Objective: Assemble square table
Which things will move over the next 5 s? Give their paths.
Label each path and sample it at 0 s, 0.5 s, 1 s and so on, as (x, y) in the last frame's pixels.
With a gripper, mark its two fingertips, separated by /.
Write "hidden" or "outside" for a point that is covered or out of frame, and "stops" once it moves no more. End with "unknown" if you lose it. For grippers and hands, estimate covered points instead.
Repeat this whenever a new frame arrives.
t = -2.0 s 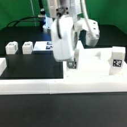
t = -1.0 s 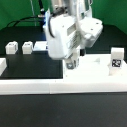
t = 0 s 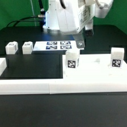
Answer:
white square tabletop: (93, 69) (93, 69) (93, 69) (93, 69) (93, 69) (93, 69) (93, 69) (93, 69) (94, 69) (94, 69) (90, 68)
white tagged table leg: (116, 62) (116, 62) (116, 62) (116, 62) (116, 62) (116, 62) (117, 62) (117, 62) (117, 62) (117, 62) (113, 60)
white two-finger gripper: (81, 47)/(89, 36) (88, 44)/(83, 35) (92, 43)/(76, 38) (89, 47)/(66, 45) (87, 48)/(60, 50) (83, 53)/(54, 56) (77, 60)/(54, 61) (72, 65)/(58, 66) (66, 70)/(62, 70) (66, 70)/(62, 70) (64, 69)/(59, 70)

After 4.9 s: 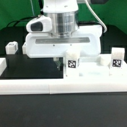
white square tabletop: (94, 69) (74, 63) (71, 61) (68, 59) (58, 59) (63, 59) (71, 61) (69, 62) (60, 64) (61, 67) (65, 70)
white tagged table leg: (73, 63) (61, 58) (67, 56) (74, 54) (73, 52) (81, 52) (90, 50) (90, 48) (84, 48) (82, 49) (81, 50)
white tagged table leg: (117, 62) (99, 53) (95, 49) (90, 45) (78, 42) (78, 41) (74, 41) (70, 42) (58, 44) (50, 47) (45, 50)
white two-finger gripper: (66, 70)/(62, 70) (53, 65)/(48, 66) (53, 65)/(49, 68) (58, 66)/(54, 69) (55, 66)/(53, 69) (63, 66)/(63, 69) (79, 68)/(81, 71) (84, 67)/(88, 70) (82, 68)/(87, 70) (85, 68)/(90, 69) (89, 68)/(94, 68)

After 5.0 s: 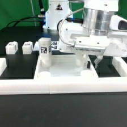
white square tabletop: (65, 70) (84, 69) (89, 69) (87, 69) (87, 69) (85, 69) (84, 69) stops
white tagged table leg: (81, 50) (98, 50) (101, 50) (101, 50) (100, 50) (99, 49) stops
white tagged table leg: (45, 50) (62, 50) (65, 50) (65, 50) (64, 50) (64, 50) stops
white two-finger gripper: (89, 68)/(94, 68) (106, 69)/(112, 69) (109, 69)/(115, 68) (95, 68)/(116, 69) (89, 68)/(116, 70) (70, 46)/(97, 52) (33, 27)/(57, 38) (16, 32)/(32, 45) (19, 35)/(21, 48) (22, 38)/(13, 49) (26, 41)/(10, 49)

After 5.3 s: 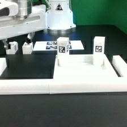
white two-finger gripper: (28, 43)/(8, 49) (31, 44)/(10, 48) (34, 45)/(12, 47) (37, 45)/(15, 46) (39, 45)/(18, 47) (42, 45)/(21, 47) (43, 44)/(21, 46) (43, 43)/(21, 46) (37, 42)/(16, 48) (37, 43)/(16, 49) (38, 45)/(18, 49)

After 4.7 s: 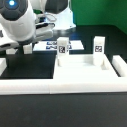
white tagged table leg: (28, 47) (28, 47) (30, 47) (30, 43) (28, 36) (27, 29) (19, 25) (10, 21) (25, 17) (36, 20) (63, 25)
white two-finger gripper: (37, 43)/(16, 49) (39, 45)/(19, 50) (38, 47)/(24, 50) (35, 43)/(25, 45) (34, 36)/(24, 39) (33, 29)/(22, 32) (26, 23)/(14, 27) (17, 17)/(4, 21) (33, 14)/(18, 16) (44, 15)/(28, 17) (72, 19)/(55, 21)

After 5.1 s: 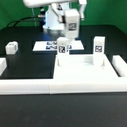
white tagged table leg: (72, 26) (81, 26) (105, 46) (106, 49) (107, 53) (108, 56) (107, 58) (107, 59) stops
white two-finger gripper: (80, 20)/(64, 23) (90, 20)/(73, 23) (114, 40)/(97, 42) (115, 44)/(98, 46) (116, 48)/(100, 49) (116, 51)/(101, 53) (119, 52)/(98, 55) (122, 53)/(94, 56) (123, 53)/(93, 57) (124, 49)/(94, 54) (120, 54)/(90, 60)

